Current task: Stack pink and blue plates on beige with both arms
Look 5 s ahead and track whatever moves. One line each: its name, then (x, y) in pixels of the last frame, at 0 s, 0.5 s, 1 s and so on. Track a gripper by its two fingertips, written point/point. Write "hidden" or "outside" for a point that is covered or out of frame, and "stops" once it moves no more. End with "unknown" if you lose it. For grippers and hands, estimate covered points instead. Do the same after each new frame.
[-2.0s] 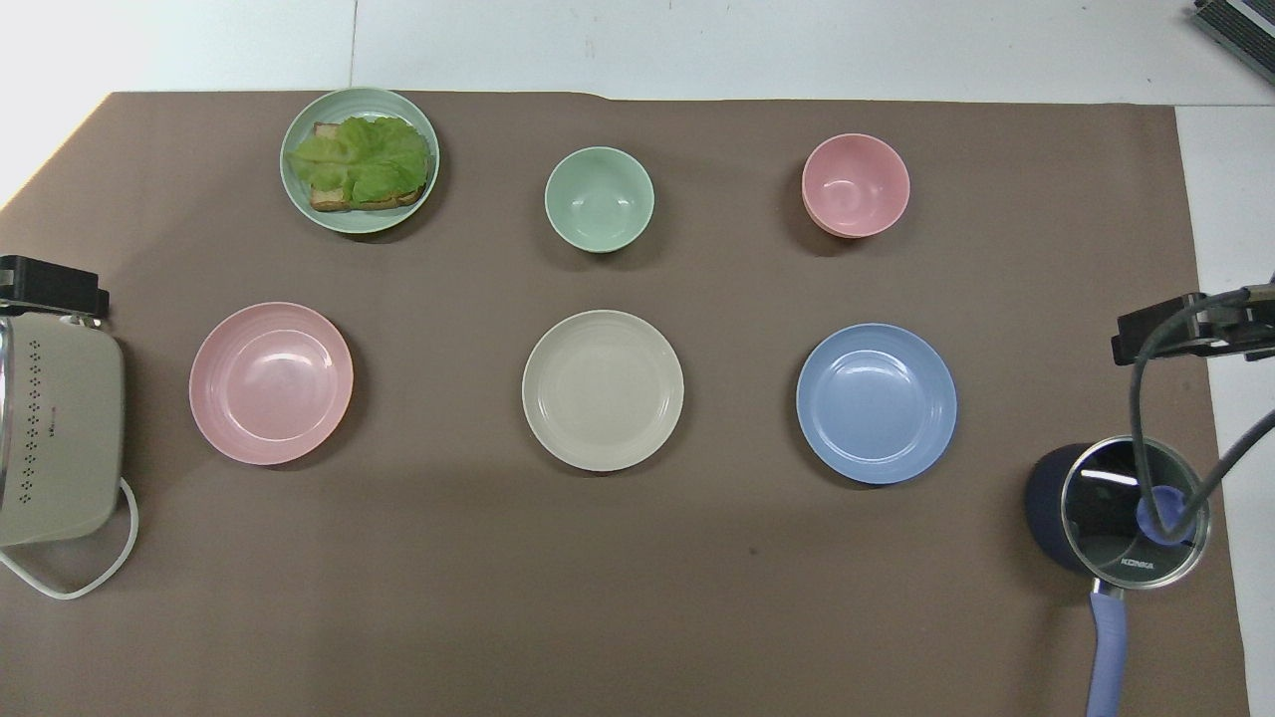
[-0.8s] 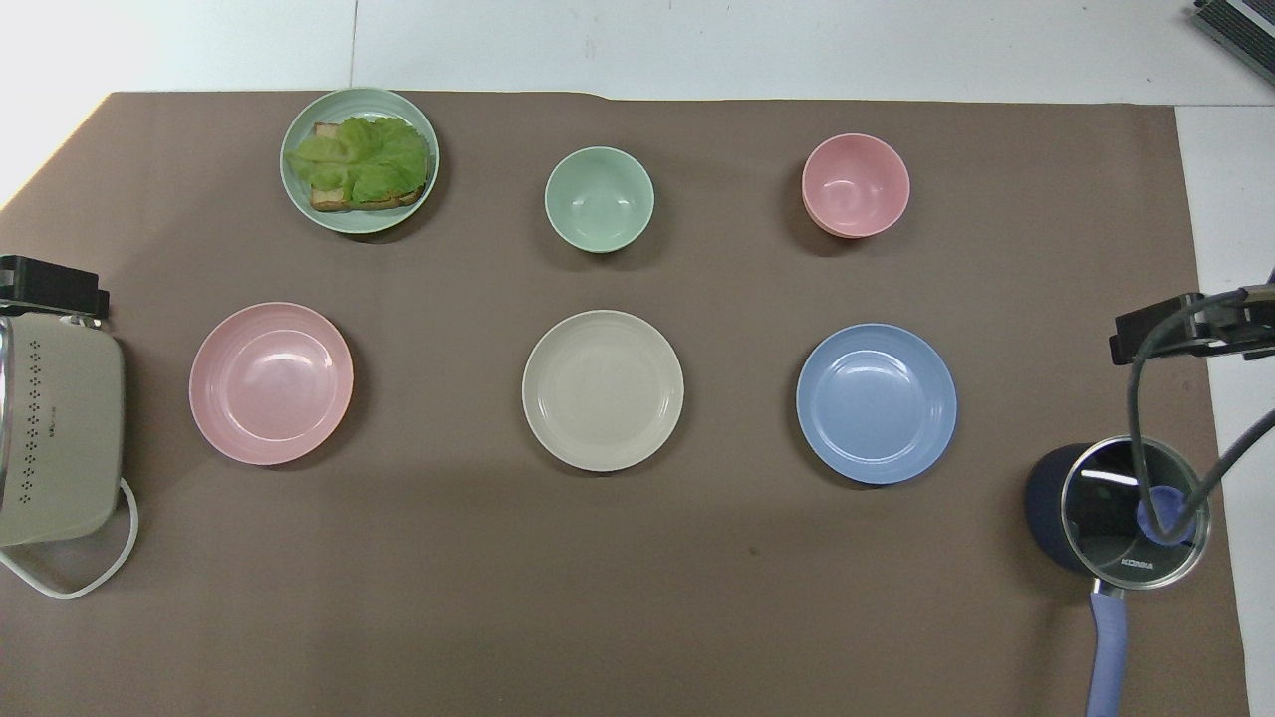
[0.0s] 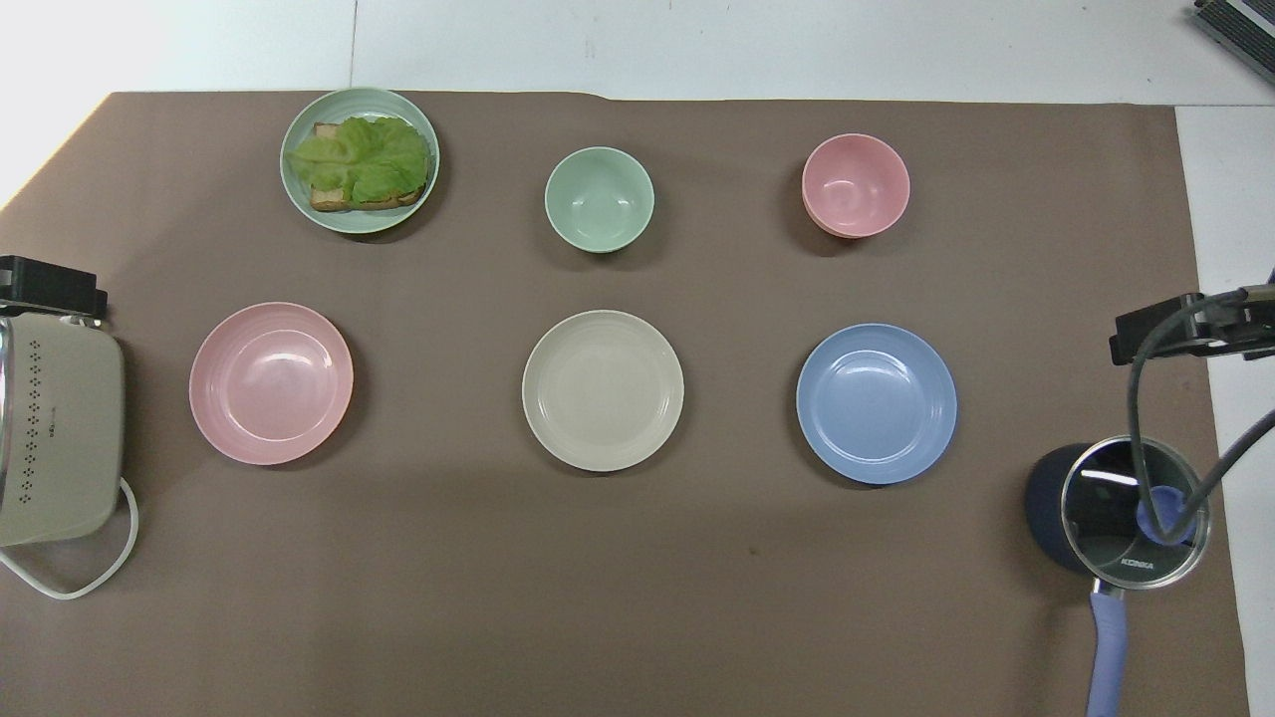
pink plate: (271, 382) (271, 382) (271, 382) (271, 382) (274, 382) (275, 403) (400, 414) (565, 414) (596, 394) stops
robot's left gripper: (92, 303)/outside (131, 350)/(33, 362) (220, 364)/(143, 375) (235, 383)/(163, 400) (214, 413)/(190, 420) (189, 426)/(185, 427) (287, 412)/(283, 413) (483, 412)/(479, 412) (517, 395)/(500, 396) (466, 363)/(391, 374) (238, 299)/(145, 302)
robot's right gripper: (1245, 346)/(1122, 350) (1245, 346)/(1122, 350) (1247, 346)/(1123, 350) (1247, 346)/(1123, 350) (1247, 346)/(1123, 350) (1246, 346)/(1123, 350) (1246, 346)/(1123, 350) (1248, 346)/(1124, 350) (1250, 346)/(1127, 350) (1250, 346)/(1127, 350) (1263, 330)/(1142, 329)

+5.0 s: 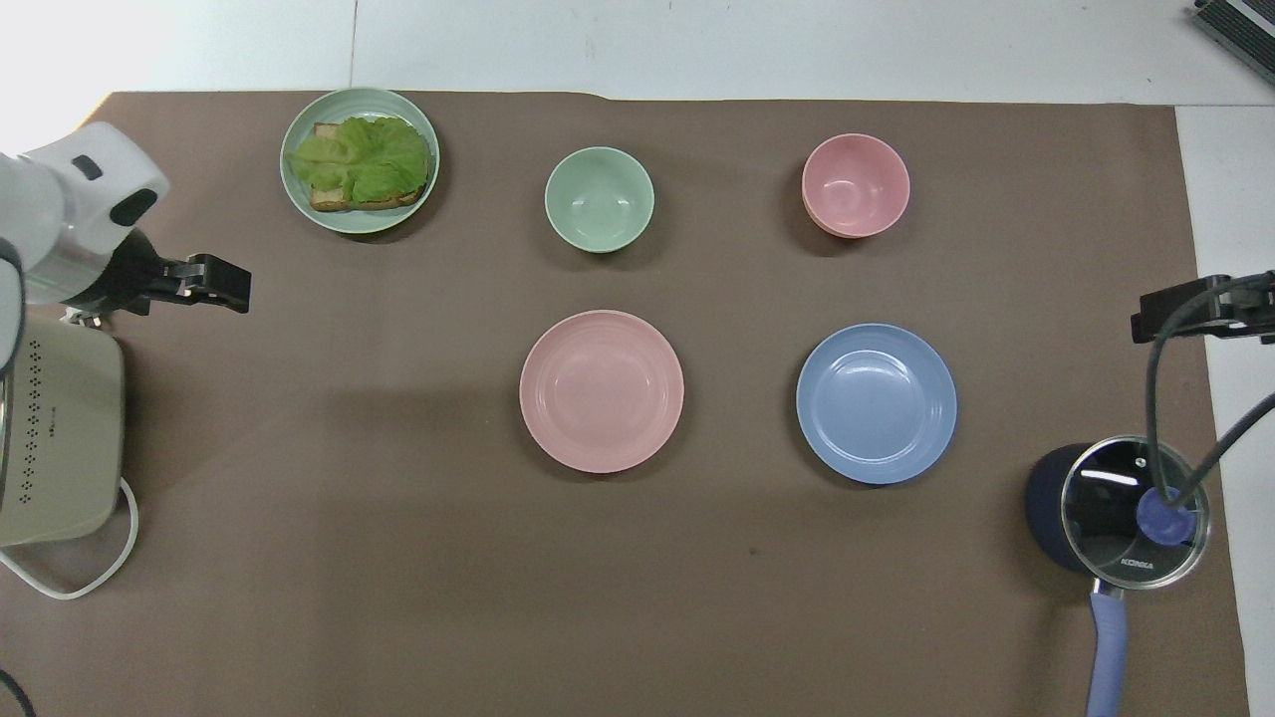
blue plate: (877, 402) (877, 402) (877, 402) (877, 402) (877, 402) (874, 398) (864, 380) (832, 370) (726, 361) (627, 374) (609, 387)
robot's left gripper: (237, 299)/(144, 302) (161, 285)/(54, 285) stops
robot's right gripper: (1262, 330)/(1142, 329) (1166, 323)/(1065, 323) (1047, 334)/(967, 336) (975, 366)/(905, 368) (967, 380)/(906, 380) (947, 382)/(938, 382) (942, 381)/(937, 381) (925, 365)/(921, 365) (812, 356)/(808, 356) (713, 378)/(709, 378) (691, 388)/(687, 388)

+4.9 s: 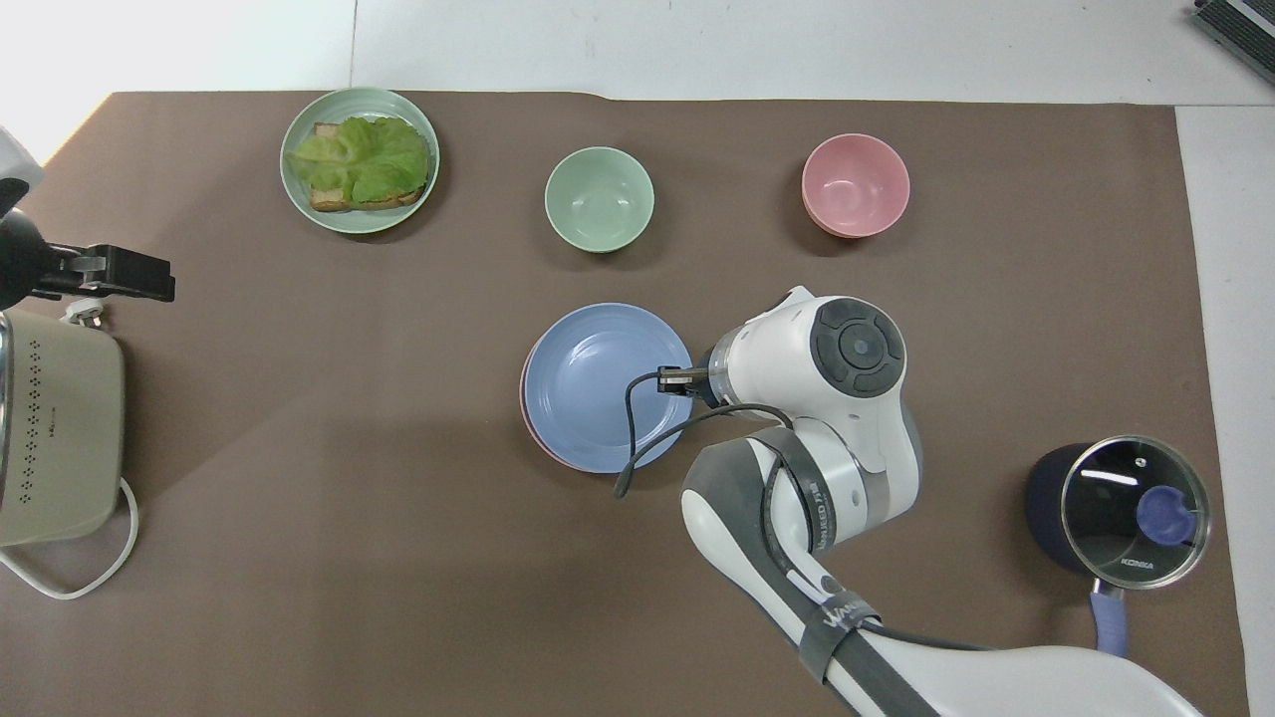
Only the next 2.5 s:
robot's right gripper: (694, 389)/(691, 389) (696, 384)/(675, 383) (756, 361)/(681, 351) (995, 312)/(909, 290) (1201, 317)/(1093, 291) (1242, 321)/(1125, 306)

